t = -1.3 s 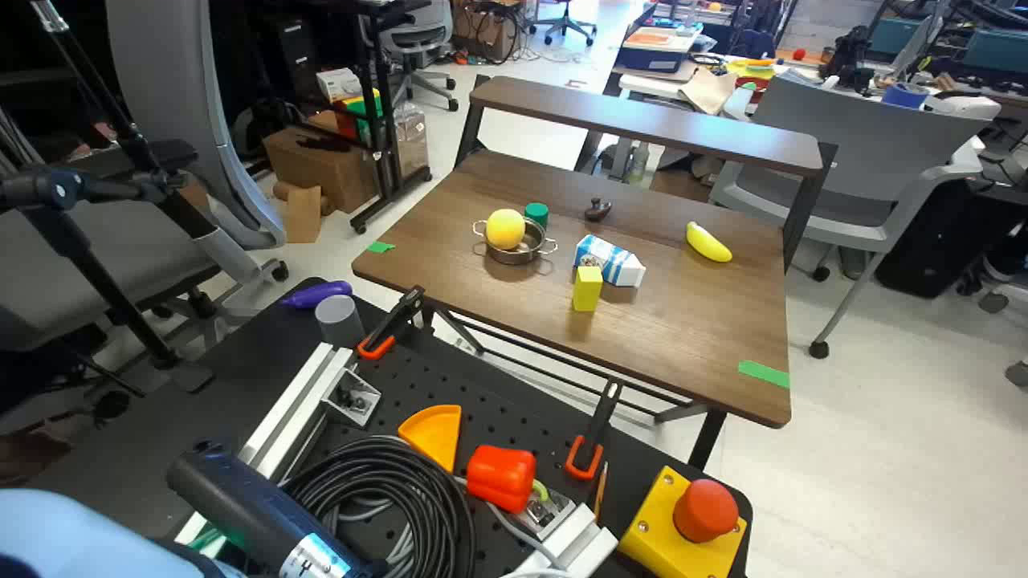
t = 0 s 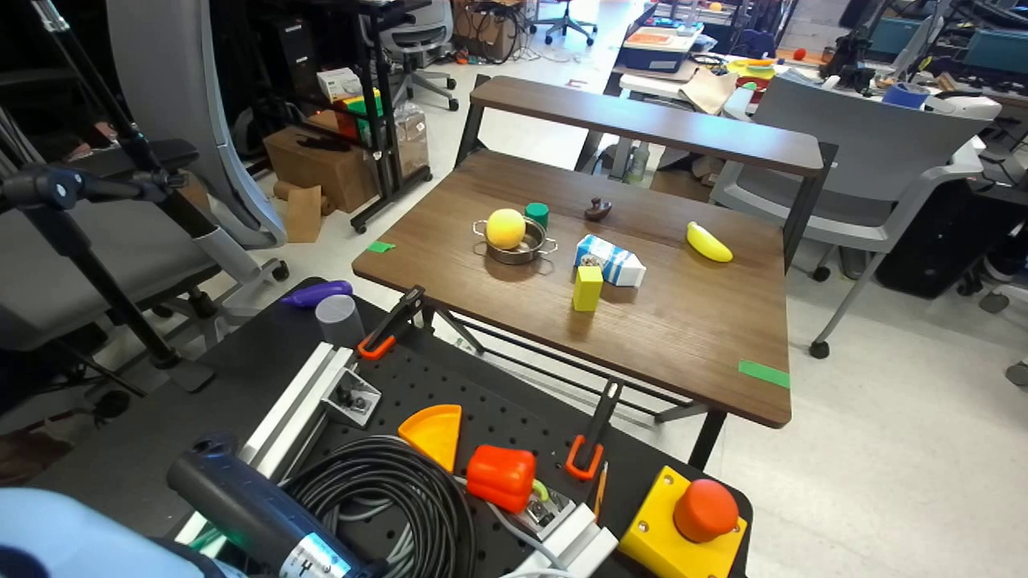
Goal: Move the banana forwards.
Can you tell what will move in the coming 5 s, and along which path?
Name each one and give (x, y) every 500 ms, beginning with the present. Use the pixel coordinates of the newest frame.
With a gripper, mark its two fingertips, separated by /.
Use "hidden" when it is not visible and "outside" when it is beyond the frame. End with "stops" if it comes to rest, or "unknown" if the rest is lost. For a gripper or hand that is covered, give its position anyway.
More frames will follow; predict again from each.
yellow toy banana: (707, 242) (707, 242) (707, 242) (707, 242) (707, 242) (707, 242) (707, 242) (704, 245) (714, 252) (730, 270) (710, 287)
gripper: outside/(869, 31) outside/(913, 4) (875, 141)/(832, 79) (791, 199)/(792, 149) (726, 230)/(743, 194) (707, 253)/(728, 224) (692, 270)/(709, 249) (703, 261)/(708, 253) (721, 269)/(719, 259) (761, 285)/(749, 274) (747, 301)/(728, 292)

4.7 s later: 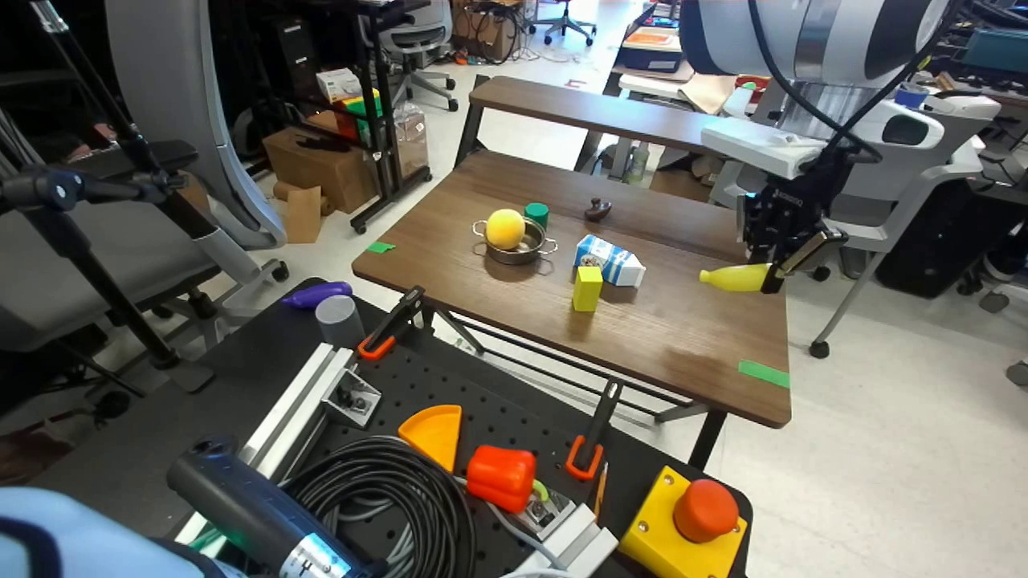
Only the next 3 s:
yellow toy banana: (737, 278) (697, 291) (671, 289) (660, 290) (653, 298) stops
gripper: (768, 293)/(753, 282) (726, 299)/(708, 291) (689, 286)/(671, 280) (687, 292)/(669, 286) (679, 300)/(661, 293) (688, 309)/(658, 296) (710, 291)/(654, 267)

